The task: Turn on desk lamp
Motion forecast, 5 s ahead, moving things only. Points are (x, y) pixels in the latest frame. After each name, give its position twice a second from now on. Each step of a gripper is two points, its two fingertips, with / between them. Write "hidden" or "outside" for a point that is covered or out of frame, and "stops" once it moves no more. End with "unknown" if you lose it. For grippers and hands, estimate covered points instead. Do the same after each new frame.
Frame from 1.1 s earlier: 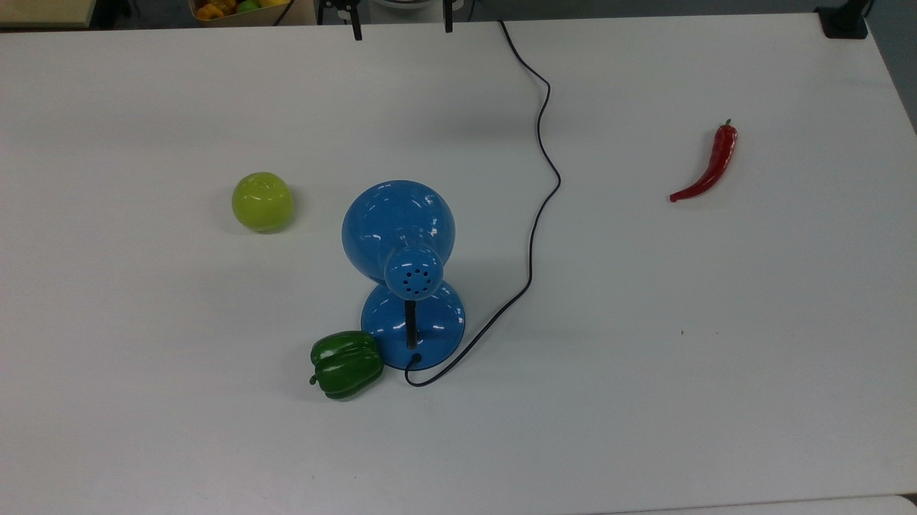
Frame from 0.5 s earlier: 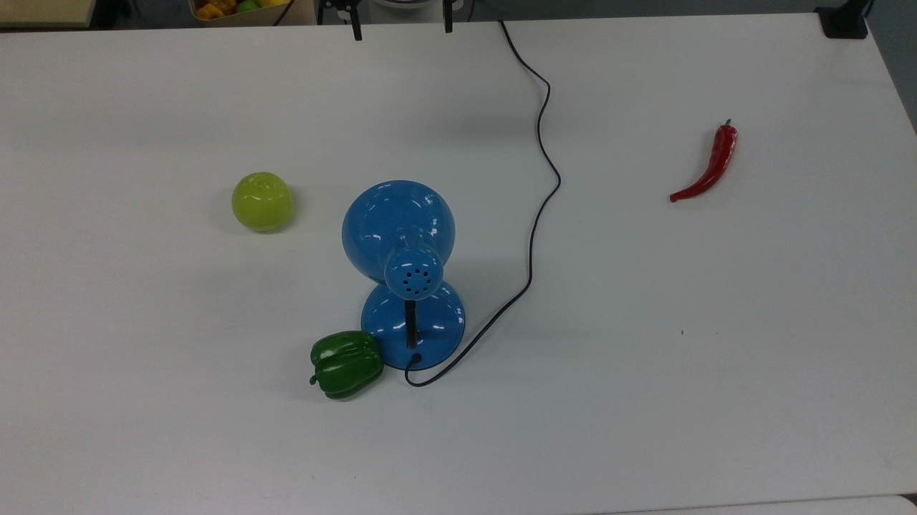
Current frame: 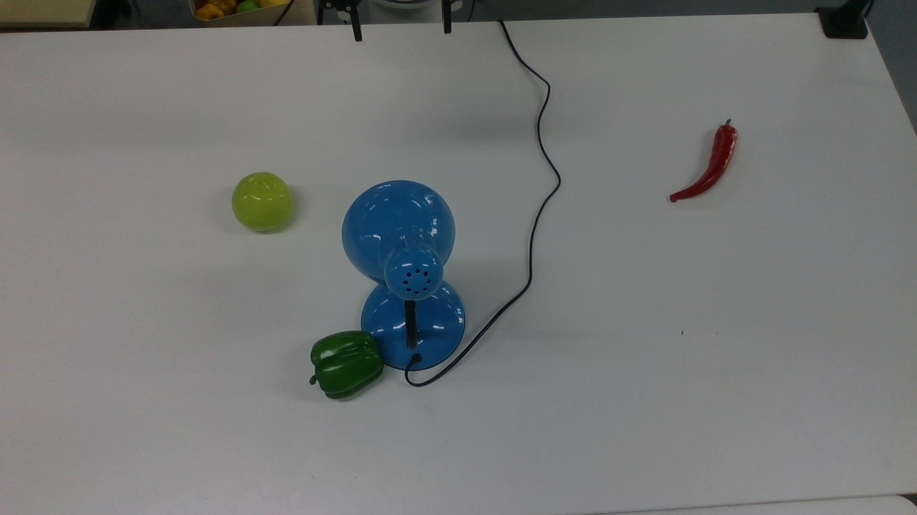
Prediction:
black two-finger robot gripper: (358, 40)/(447, 33) (391, 51)/(422, 48) (400, 83)/(407, 83) (395, 133)/(402, 133) (394, 187)/(401, 187) (395, 235)/(402, 235) (398, 263)/(405, 263) (401, 280)/(408, 280) (404, 291)/(411, 291) stops

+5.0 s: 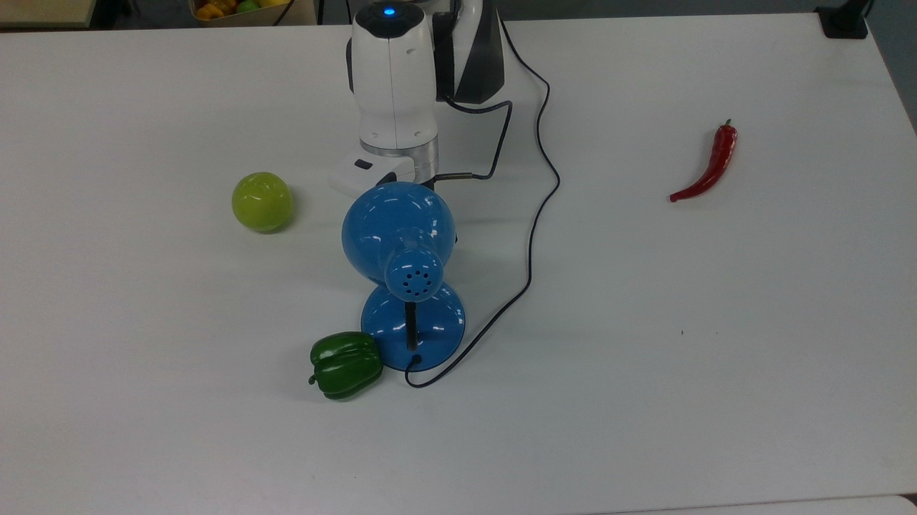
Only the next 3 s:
black two-finger robot gripper: (404, 292)/(411, 292) (404, 293)/(411, 293) (403, 292)/(410, 292) (404, 229)/(422, 228) (393, 137)/(442, 133) (374, 77)/(454, 72) outside

